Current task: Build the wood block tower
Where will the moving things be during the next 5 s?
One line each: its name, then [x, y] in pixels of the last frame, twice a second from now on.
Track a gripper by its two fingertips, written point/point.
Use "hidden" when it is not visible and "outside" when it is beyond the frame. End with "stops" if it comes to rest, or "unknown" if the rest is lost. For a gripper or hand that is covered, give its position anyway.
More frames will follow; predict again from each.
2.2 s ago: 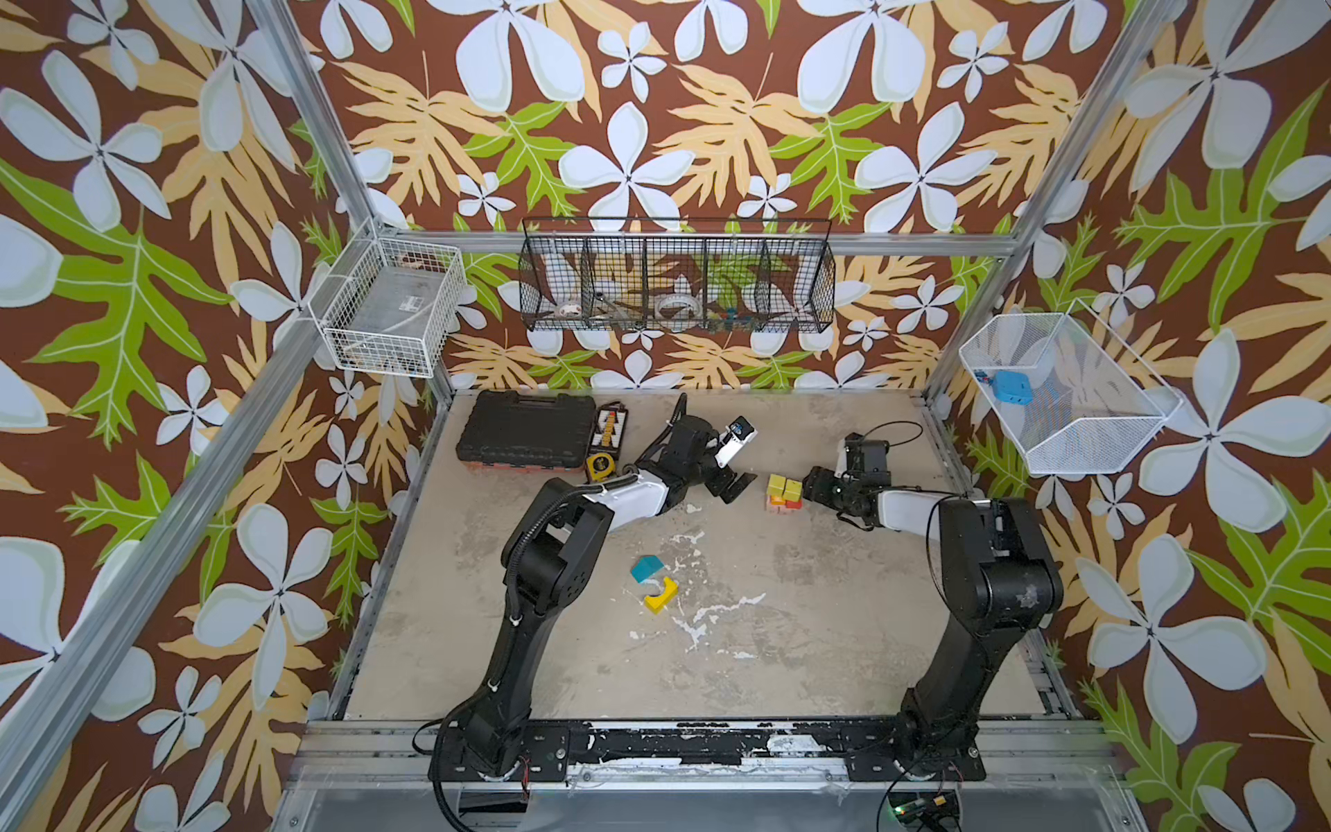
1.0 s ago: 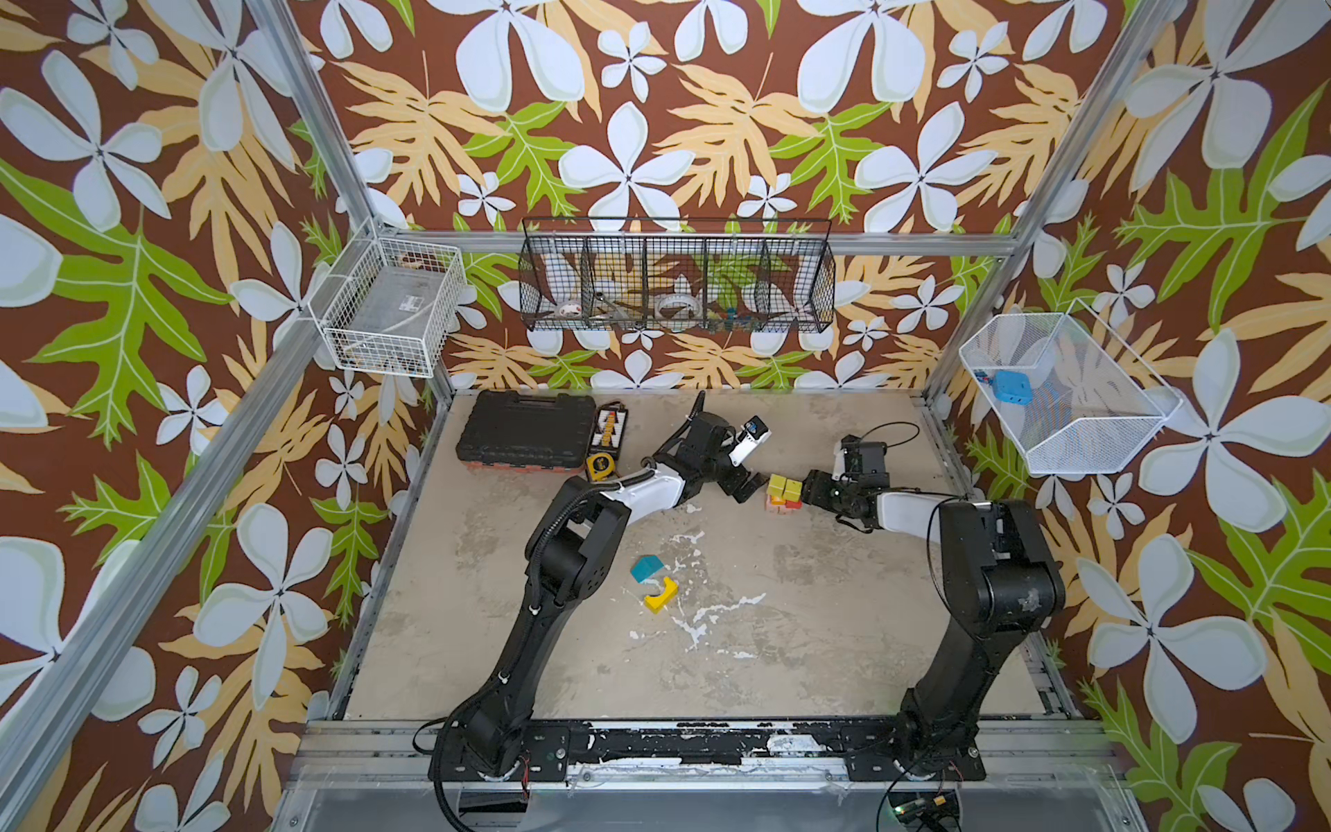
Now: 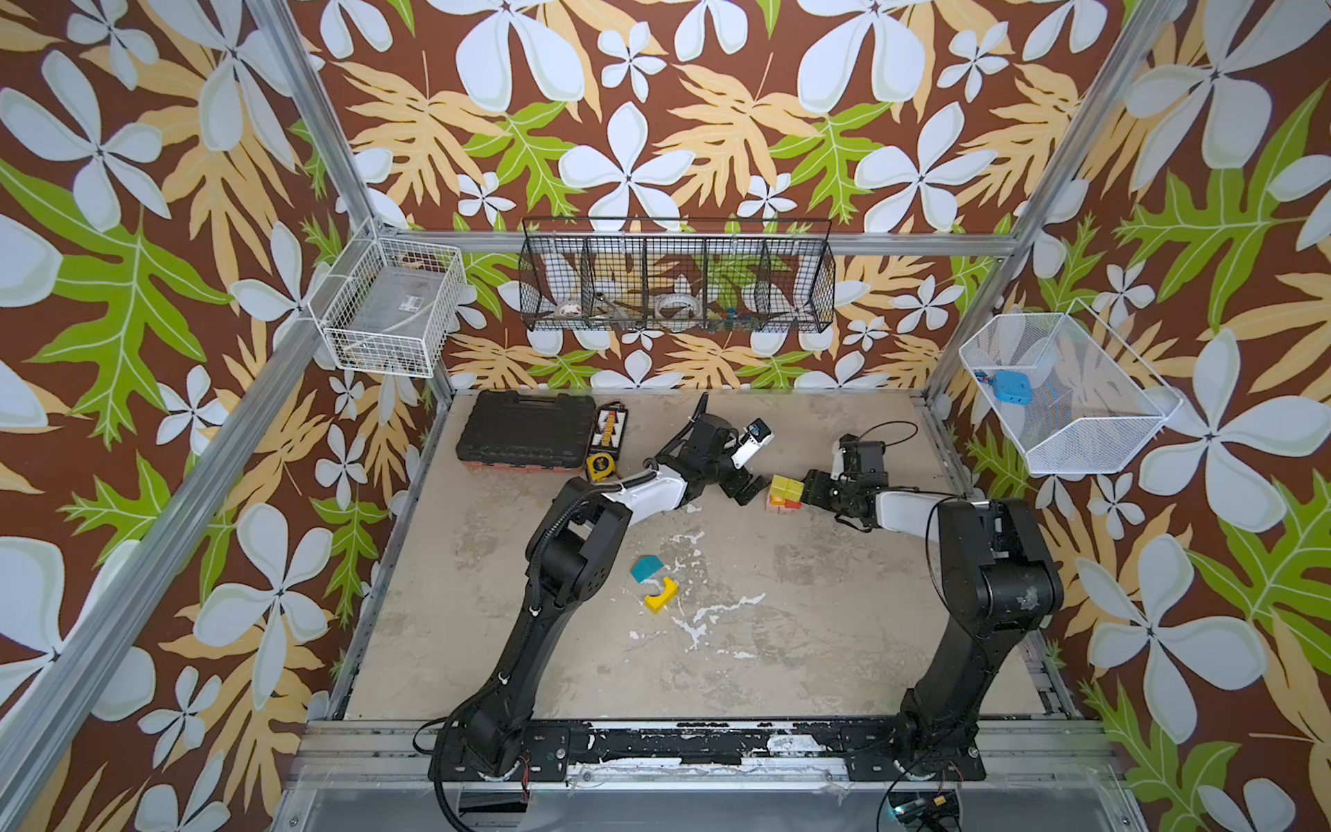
robot's left gripper: [743, 448]/[771, 483] [743, 450]/[771, 485] [742, 449]/[770, 484] [740, 454]/[768, 489] [740, 453]/[768, 489] [695, 457]/[729, 494] [548, 516]/[597, 518] [509, 544]/[557, 527] stops
robot's right gripper: [799, 485]/[826, 494] [798, 486]/[825, 494] [796, 486]/[824, 494] [796, 487]/[825, 495] [808, 488]/[836, 500] [821, 491]/[850, 504] [749, 503]/[789, 504] [693, 580]/[732, 573] [650, 584]/[686, 575] [665, 594]/[700, 584] [652, 592]/[685, 583]

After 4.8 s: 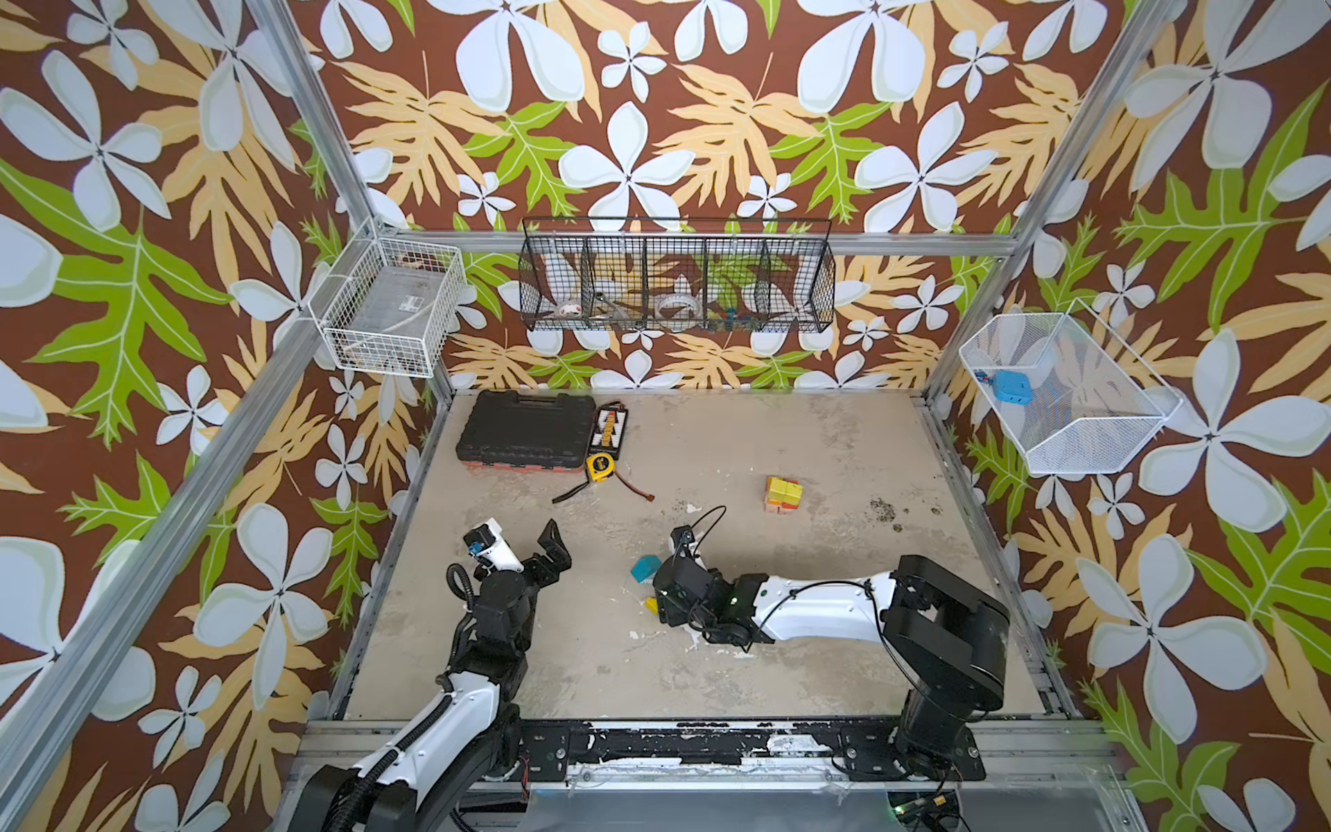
yellow arch block: [661, 599] [672, 612] hidden hidden hidden [757, 601] hidden hidden hidden hidden hidden
robot's right gripper: [658, 593]/[693, 583] [665, 600]/[695, 591] [682, 609]/[693, 605] [721, 588]/[731, 584] [735, 583]/[741, 575] [729, 590]/[745, 570] [733, 578]/[764, 568] [748, 590]/[774, 589] [757, 595]/[769, 594] [768, 585]/[772, 585] [774, 585]/[775, 584]

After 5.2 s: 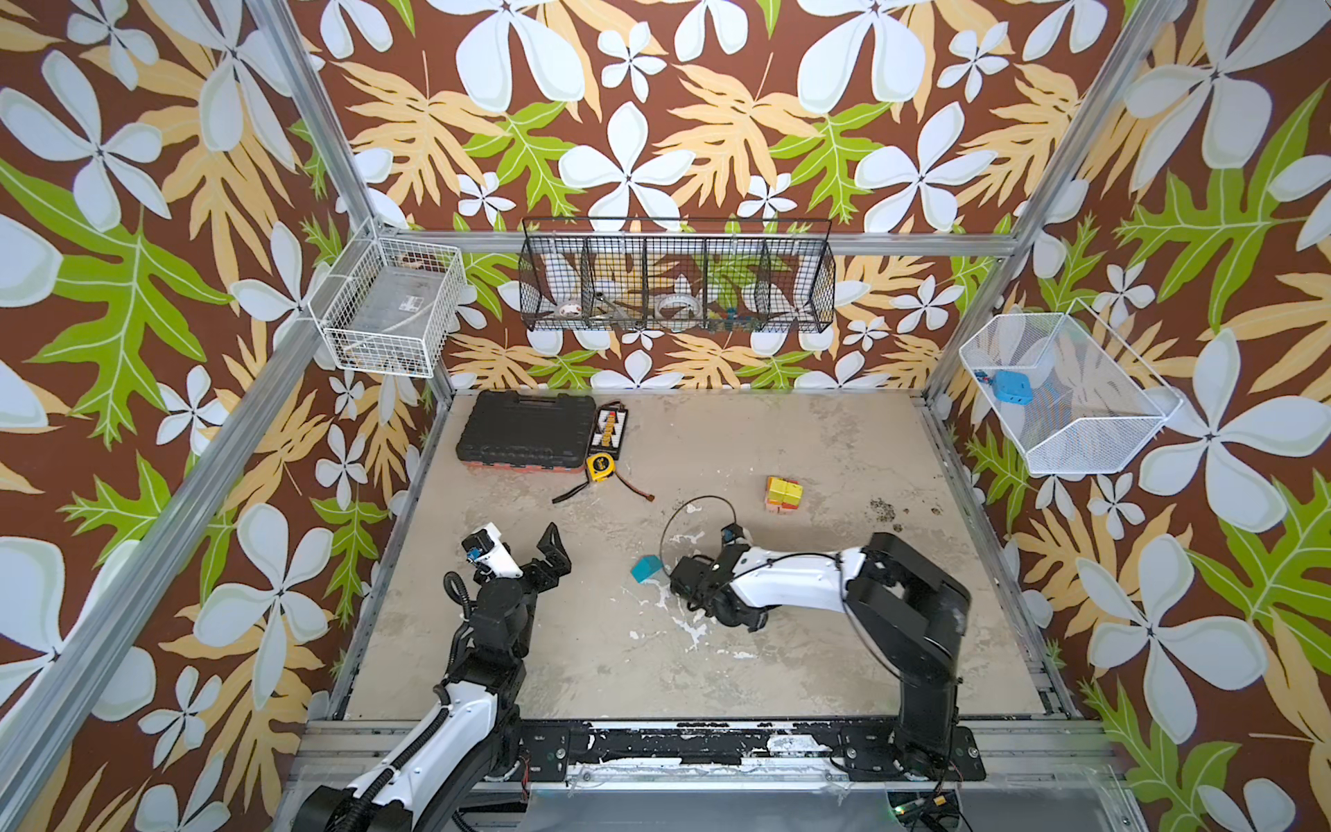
robot's right gripper: [775, 583]/[781, 581] [793, 572]/[820, 571] [770, 575]/[794, 572] [770, 575]/[783, 573] [773, 583]/[786, 581] [776, 576]/[786, 575] [778, 573]/[784, 572] [769, 570]/[774, 569] [792, 575]/[797, 572] [786, 578]/[790, 576] [784, 565]/[802, 560]

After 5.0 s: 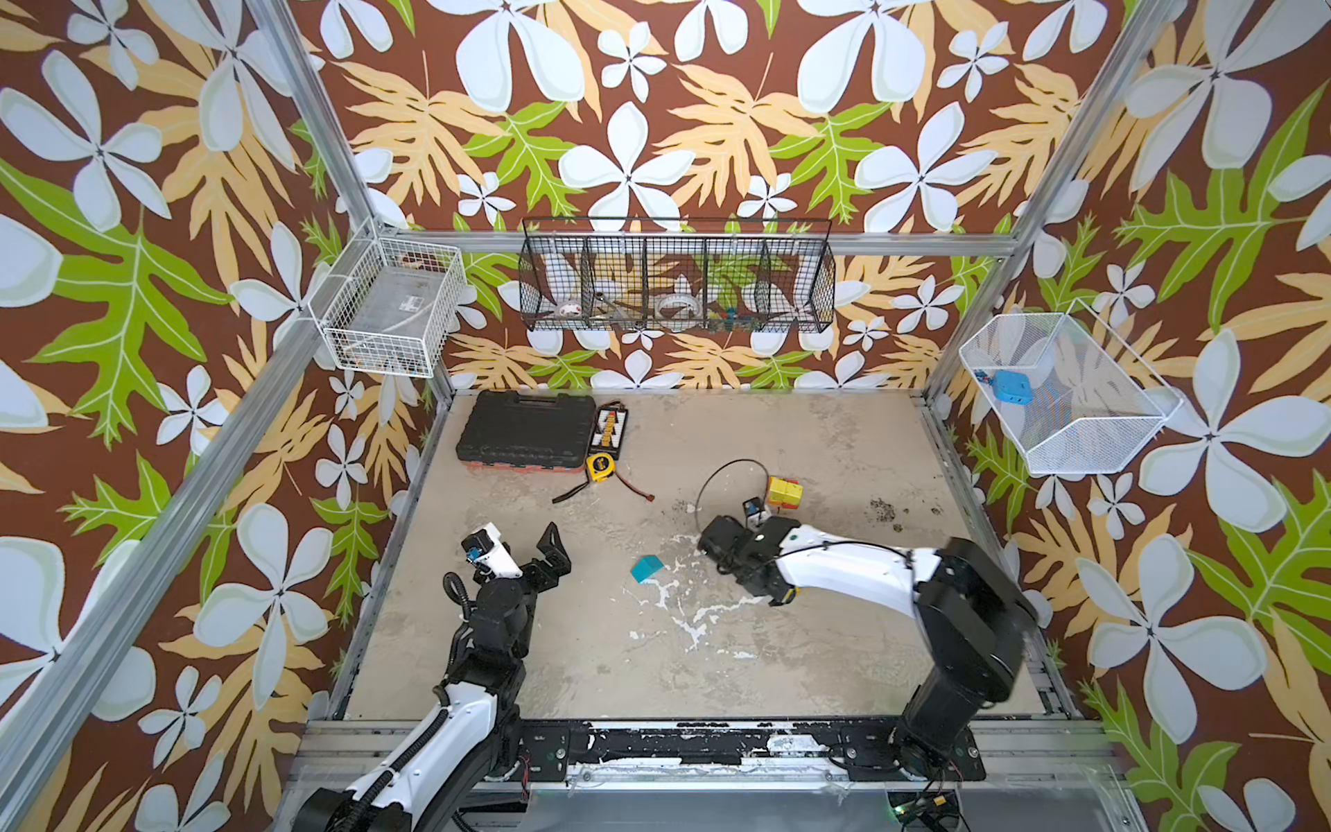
robot's right gripper: [780, 567]/[798, 561] [778, 571]/[799, 568] [784, 576]/[796, 574] [791, 571]/[796, 570] [790, 562]/[794, 560] [810, 576]/[813, 573] [813, 581]/[818, 577] [796, 589]/[816, 573] [795, 570]/[834, 571] [799, 565]/[843, 602] [791, 570]/[831, 610]

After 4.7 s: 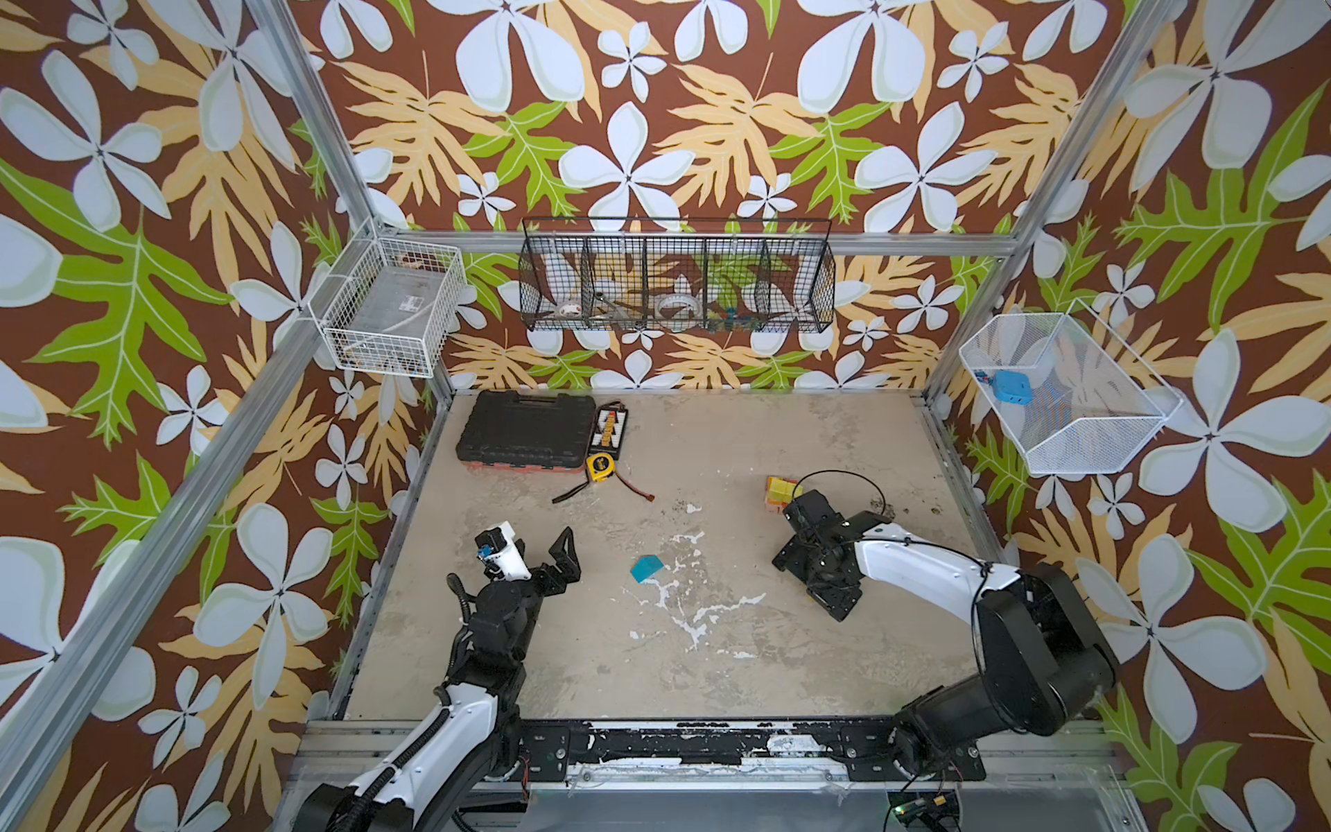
yellow arch block: hidden [813, 584] [815, 587] [817, 587] hidden hidden hidden [784, 483] hidden hidden hidden
robot's left gripper: [522, 542]/[568, 530] [522, 542]/[568, 531] [522, 542]/[568, 530] [522, 541]/[568, 530] [523, 541]/[569, 530] [544, 537]/[588, 534] [572, 530]/[615, 537] stops
robot's right gripper: [786, 570]/[828, 607] [797, 568]/[834, 609] [804, 573]/[835, 611] [809, 583]/[833, 614] [815, 583]/[830, 599] [811, 499]/[838, 509] [787, 463]/[814, 467] [777, 485]/[803, 487] stops

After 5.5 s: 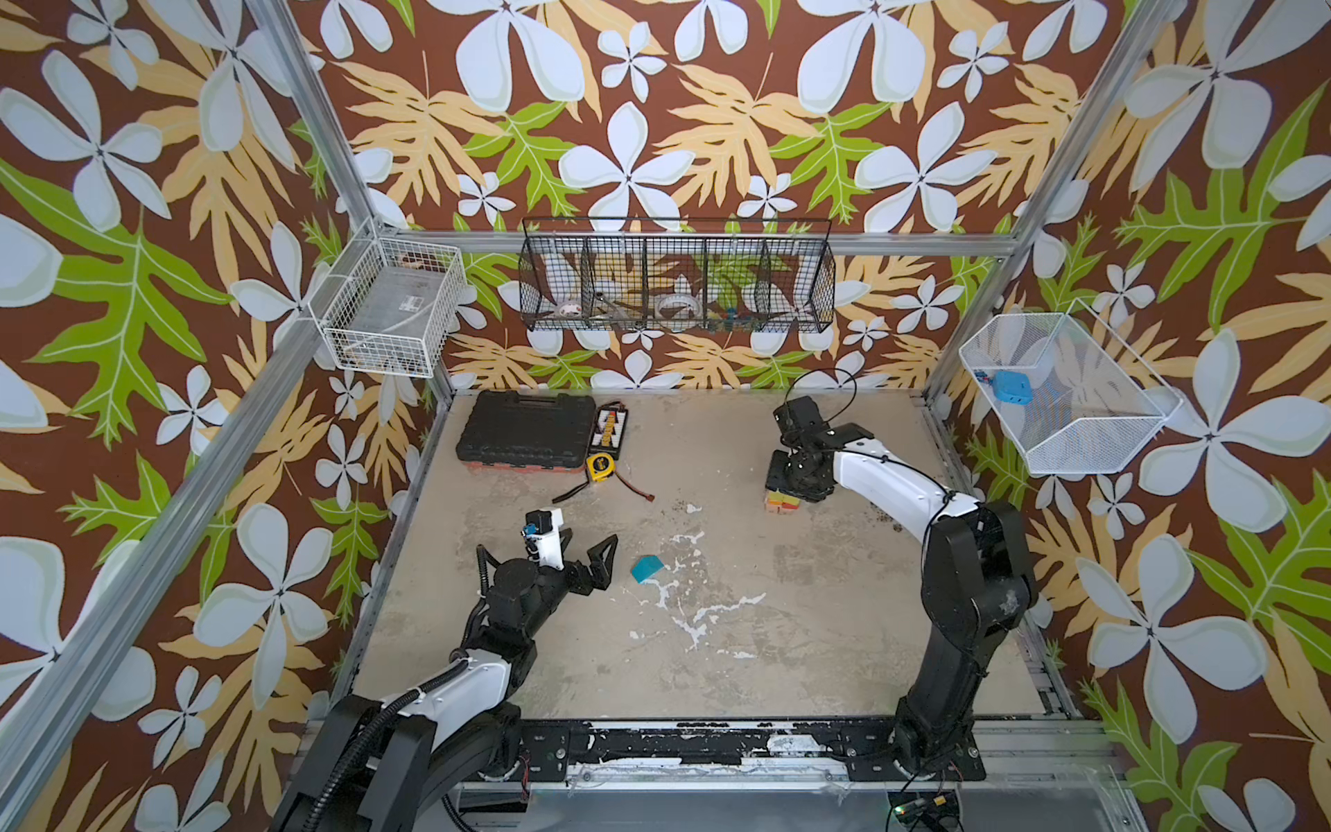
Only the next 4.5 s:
robot's right gripper: [771, 483]/[796, 490] [772, 482]/[800, 490] [770, 483]/[802, 492] [770, 484]/[802, 493] [776, 485]/[819, 494] [774, 503]/[805, 507] [774, 493]/[803, 497] [775, 492]/[803, 496] [784, 489]/[815, 493] [803, 501]/[816, 503]

